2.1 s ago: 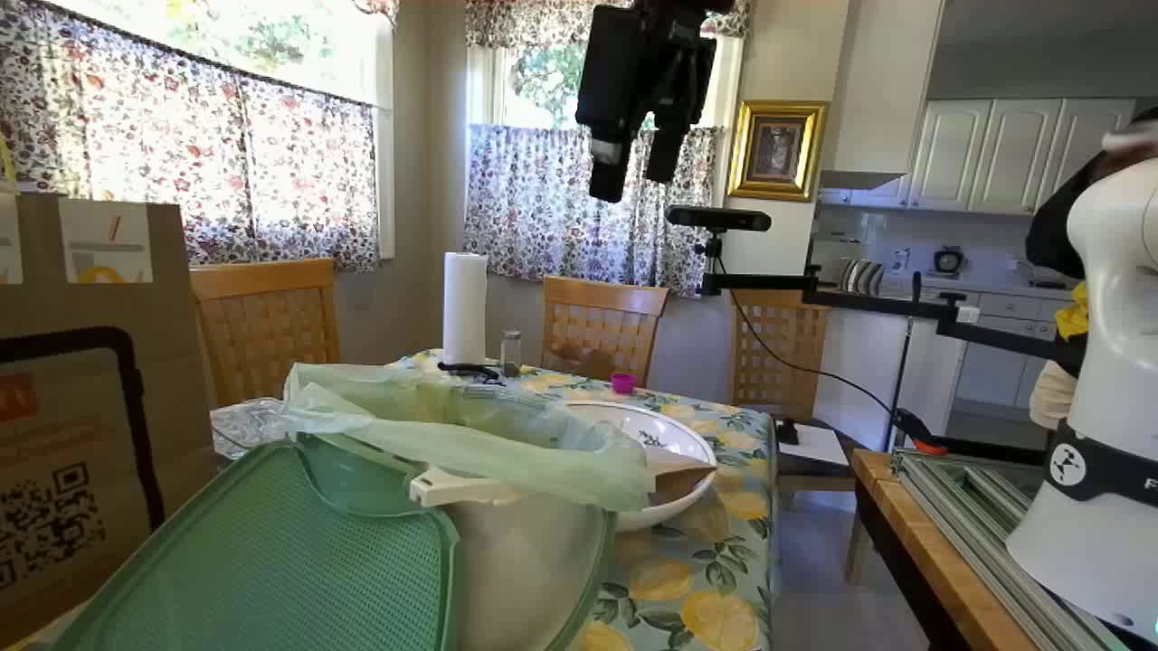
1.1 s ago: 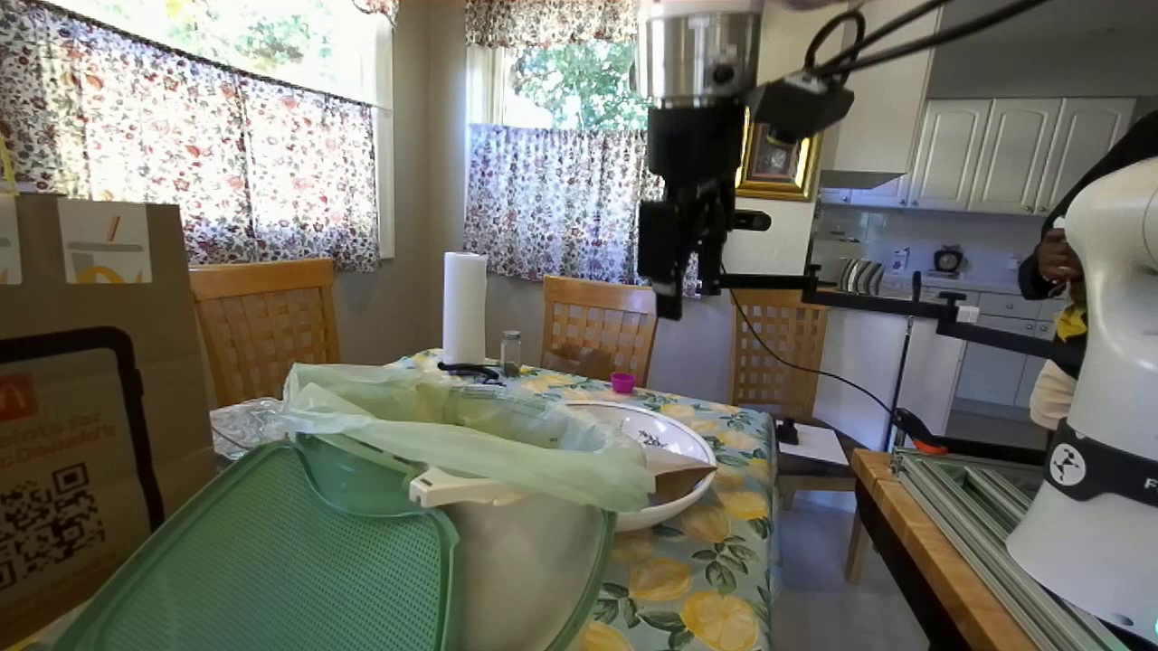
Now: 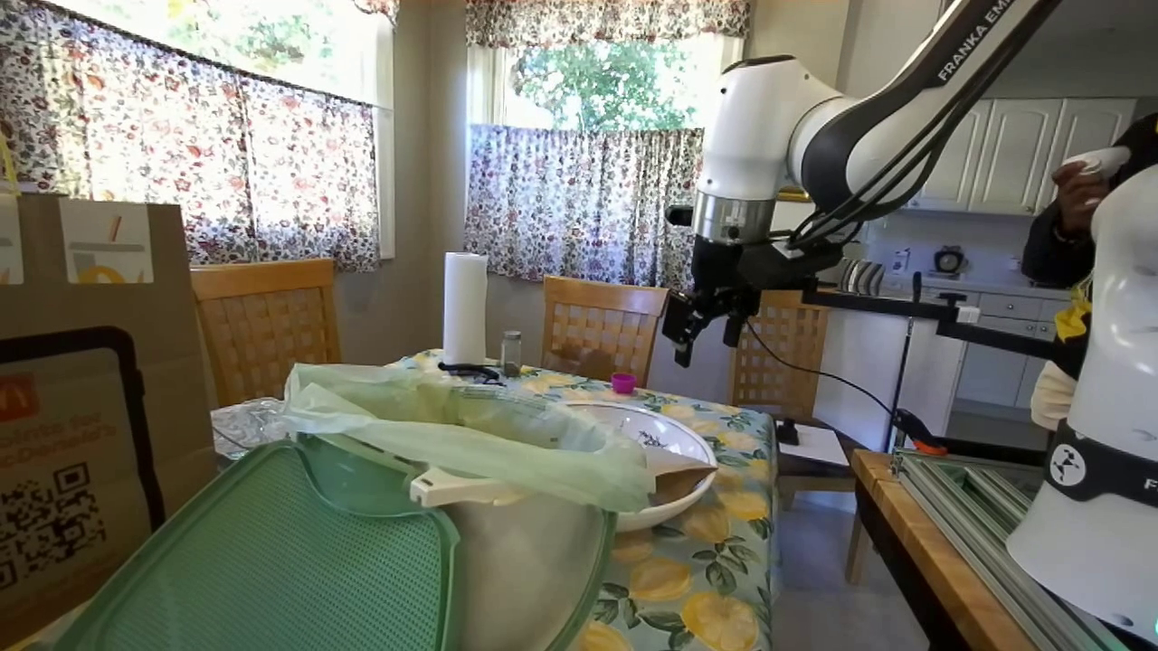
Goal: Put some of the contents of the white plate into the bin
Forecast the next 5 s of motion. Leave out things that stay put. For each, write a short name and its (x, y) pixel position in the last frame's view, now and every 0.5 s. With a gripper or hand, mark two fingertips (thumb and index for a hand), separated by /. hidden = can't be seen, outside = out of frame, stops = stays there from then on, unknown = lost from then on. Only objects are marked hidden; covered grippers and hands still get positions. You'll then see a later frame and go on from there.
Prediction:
crumpled green napkin: hidden hidden hidden hidden hidden hidden hidden hidden hidden (575, 363) (533, 328)
human hand: (1078, 166)/(1102, 179) (1051, 206)/(1078, 218) (1032, 221)/(1057, 230) (1036, 224)/(1061, 234) (1053, 238)/(1074, 249) (1068, 252)/(1086, 262) (1080, 263)/(1097, 272) outside (1115, 125)/(1136, 128) (1125, 86)/(1146, 93) (1141, 93)/(1154, 102)
gripper: (726, 345)/(683, 363) (699, 361)/(659, 379) (677, 387)/(636, 402) (638, 431)/(593, 438) (610, 423)/(564, 425) (590, 450)/(538, 447) (584, 484)/(538, 484) (561, 489)/(545, 490) (564, 429)/(553, 432) (577, 364)/(567, 369) (535, 316)/(524, 318)

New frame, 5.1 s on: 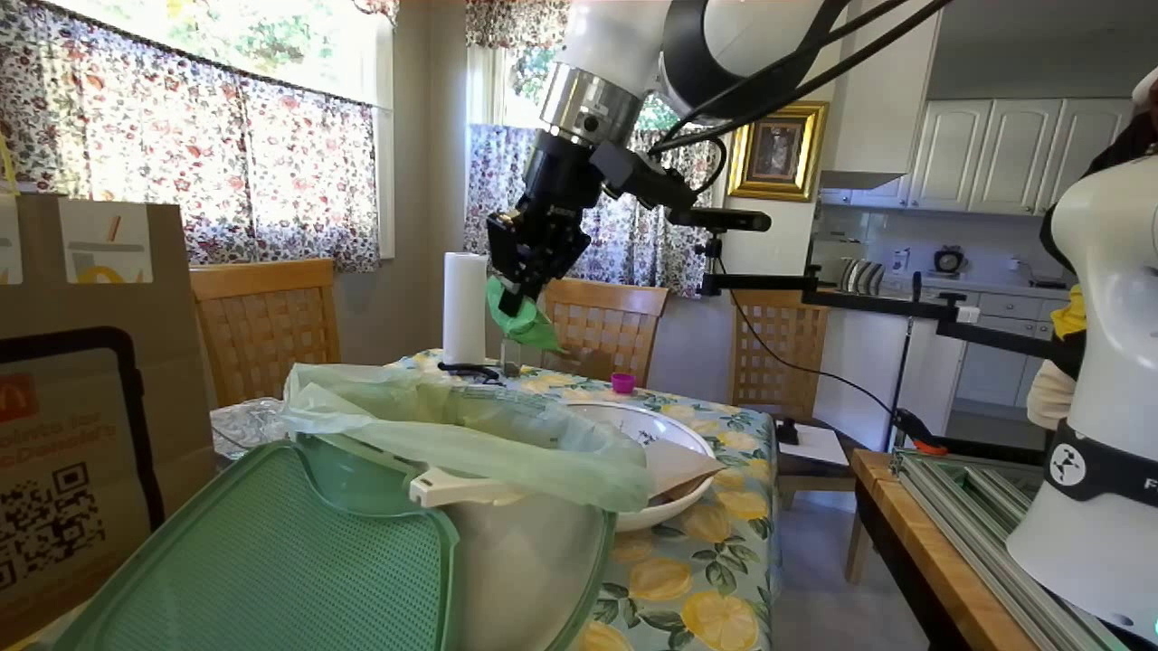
crumpled green napkin: (521, 318) (474, 329) hidden hidden hidden hidden hidden hidden hidden hidden hidden
human hand: (1145, 96)/(1156, 105) outside (1060, 168)/(1087, 183) (1043, 201)/(1070, 215) (1026, 234)/(1054, 247) (1027, 243)/(1056, 257) (1044, 238)/(1075, 252) (1054, 226)/(1085, 240) (1066, 205)/(1097, 219) (1096, 155)/(1119, 170) (1125, 106)/(1142, 121)
gripper: (519, 311)/(507, 312) (484, 337)/(458, 333) (616, 333)/(578, 344) (671, 343)/(633, 362) (675, 382)/(640, 404) (650, 399)/(617, 417) (615, 422)/(583, 444) (574, 433)/(552, 449) (561, 447)/(558, 450) (541, 364)/(540, 365) (492, 323)/(490, 324)

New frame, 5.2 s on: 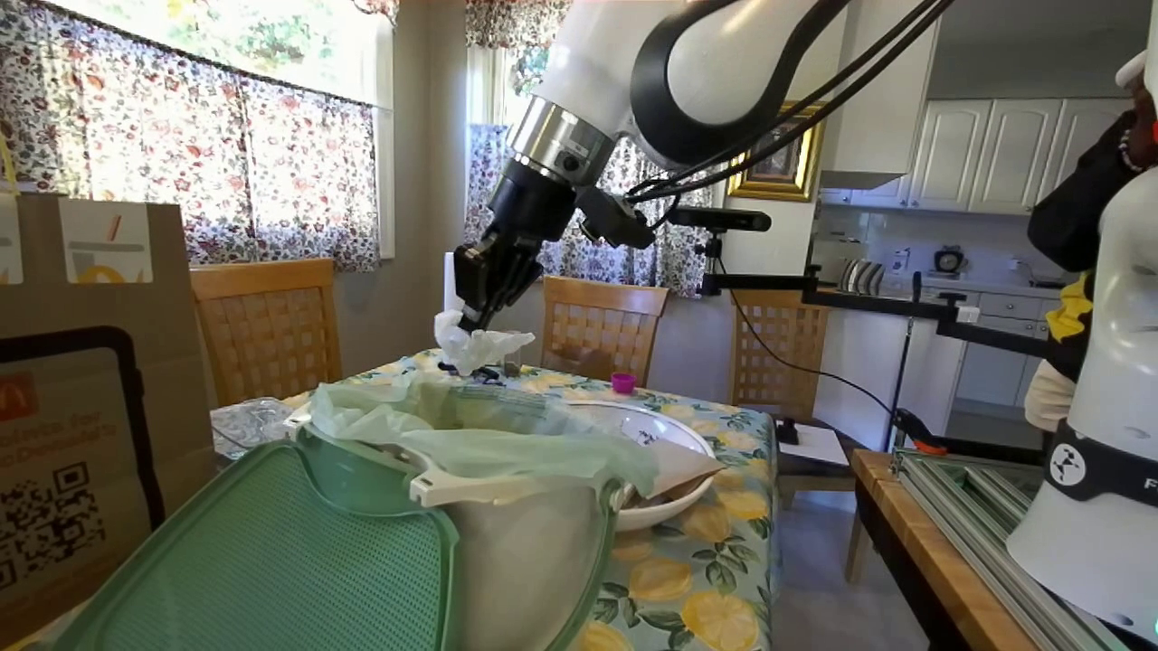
human hand: (1136, 87)/(1151, 101) (1096, 138)/(1117, 152) (1055, 188)/(1083, 203) (1053, 216)/(1078, 229) (1056, 241)/(1078, 252) (1059, 243)/(1080, 254) (1062, 241)/(1082, 253) (1056, 244)/(1078, 255) (1048, 247)/(1073, 258) (1041, 251)/(1068, 260) (1044, 257)/(1071, 264)
gripper: (467, 339)/(465, 339) (484, 360)/(470, 362) (599, 321)/(569, 332) (663, 356)/(628, 377) (652, 413)/(621, 438) (657, 436)/(628, 463) (643, 432)/(616, 460) (633, 425)/(603, 450) (636, 415)/(593, 427) (630, 446)/(580, 450) (631, 452)/(581, 456)

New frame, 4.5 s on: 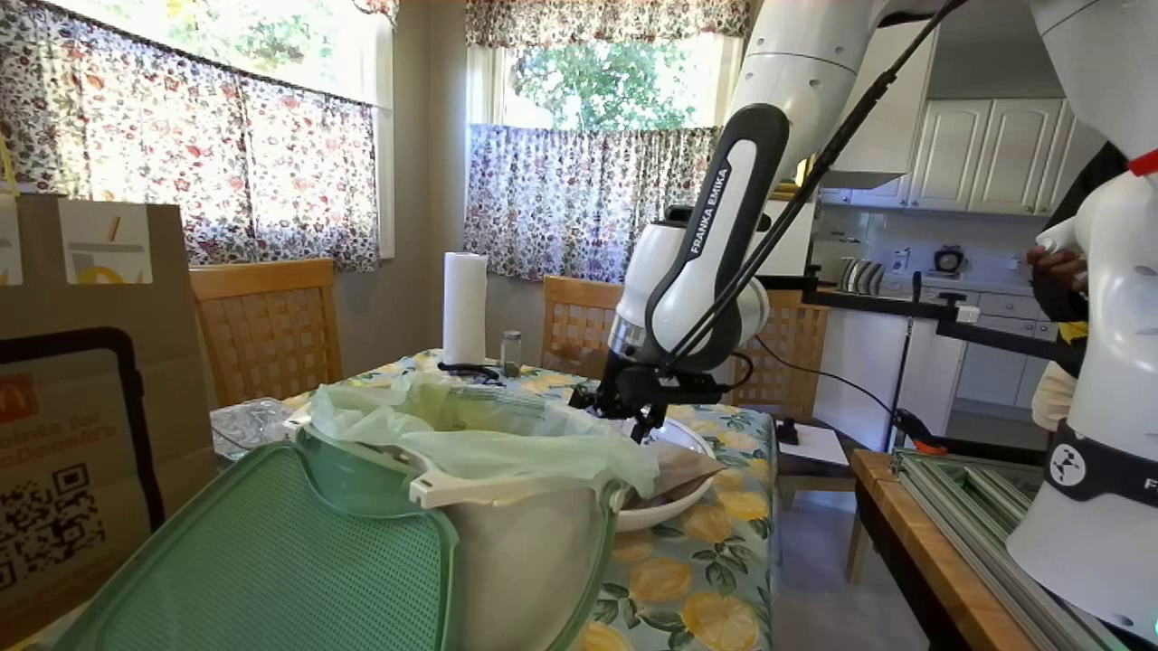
human hand: (1040, 251)/(1068, 260) (1044, 257)/(1071, 264) (1048, 262)/(1075, 269) (1052, 241)/(1075, 250) (1057, 220)/(1075, 230) (1057, 222)/(1075, 232) (1055, 241)/(1075, 248) (1053, 259)/(1075, 264) (1055, 253)/(1076, 258) (1053, 228)/(1071, 235) outside
gripper: (630, 447)/(579, 450) (630, 452)/(581, 457) (620, 460)/(576, 468) (598, 463)/(577, 468) (579, 454)/(574, 455) (604, 452)/(587, 457) (618, 444)/(575, 457) (616, 458)/(565, 469) (604, 475)/(575, 481) (584, 473)/(577, 474) (588, 474)/(567, 478)

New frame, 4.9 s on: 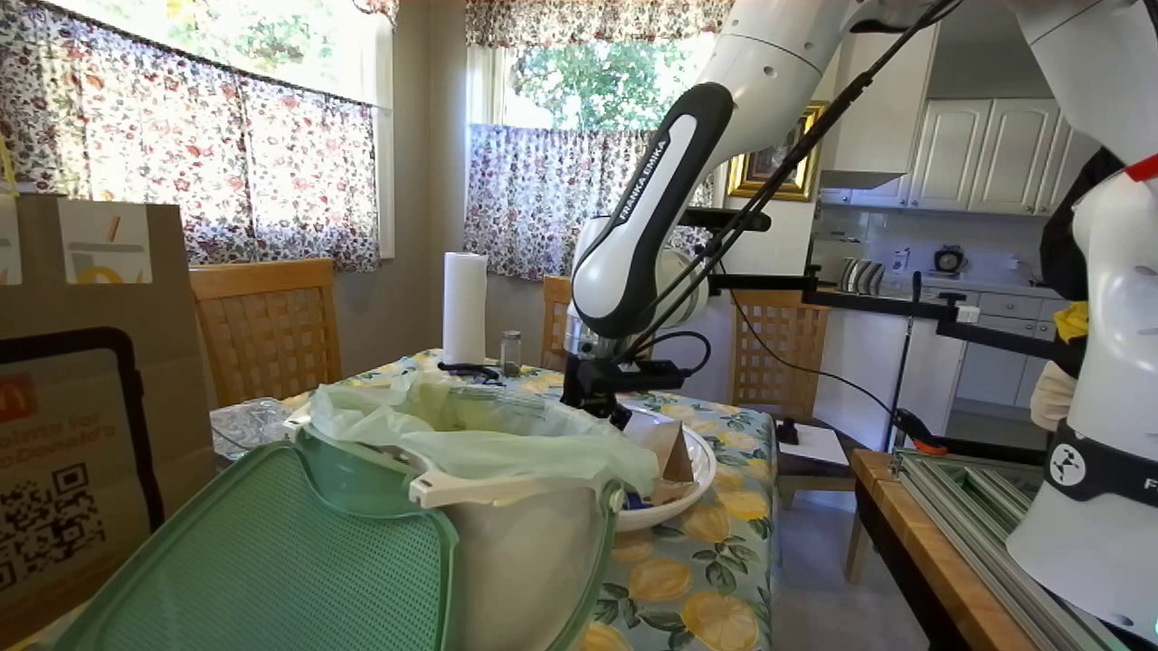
gripper: (588, 473)/(572, 476) (598, 482)/(550, 493) (612, 491)/(557, 509) (608, 485)/(559, 507) (598, 493)/(563, 509) (582, 502)/(575, 505) (580, 465)/(570, 471) (607, 465)/(575, 488) (603, 465)/(563, 493) (602, 472)/(558, 497) (599, 485)/(555, 505)

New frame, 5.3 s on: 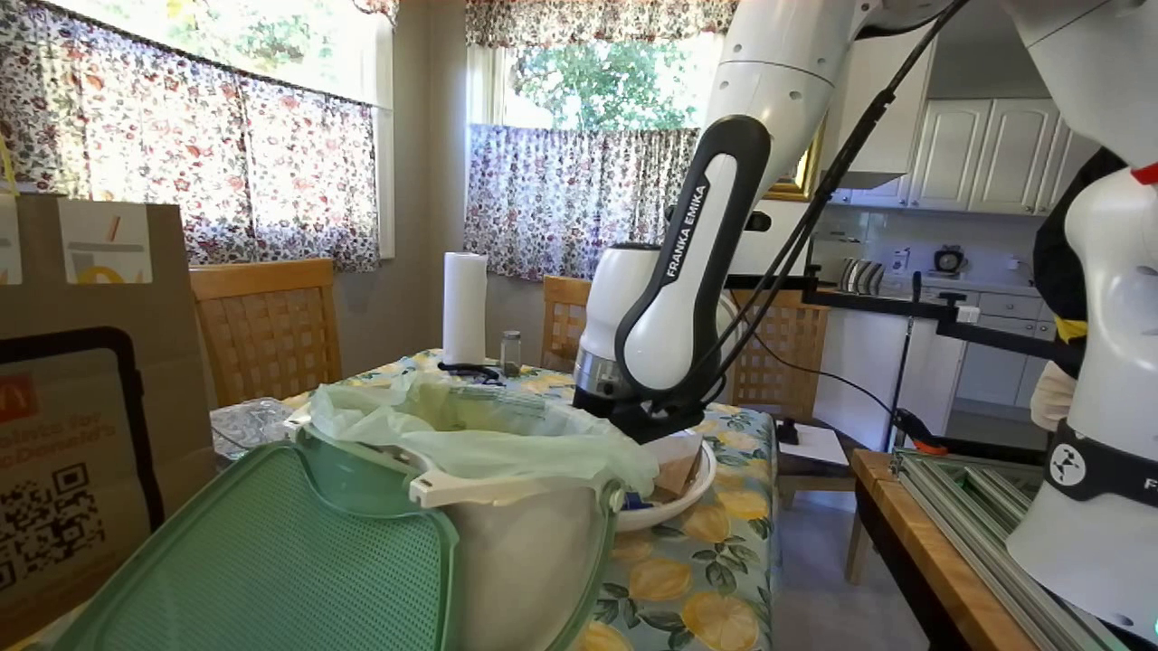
clear and red plastic wrapper: hidden hidden (603, 430) (602, 401) (555, 346) (513, 363) hidden hidden hidden hidden hidden
human hand: outside (1109, 148)/(1129, 150) (1087, 161)/(1108, 161) (1115, 98)/(1138, 105) (1134, 88)/(1153, 97) (1142, 98)/(1156, 107) (1103, 140)/(1120, 145) (1071, 172)/(1091, 174) outside outside outside
gripper: (595, 494)/(565, 508) (587, 480)/(567, 489) (599, 430)/(581, 440) (613, 402)/(597, 414) (555, 340)/(536, 347) (513, 353)/(489, 352) (550, 370)/(514, 375) (655, 379)/(628, 403) (666, 407)/(640, 438) (665, 425)/(638, 459) (656, 455)/(639, 478)

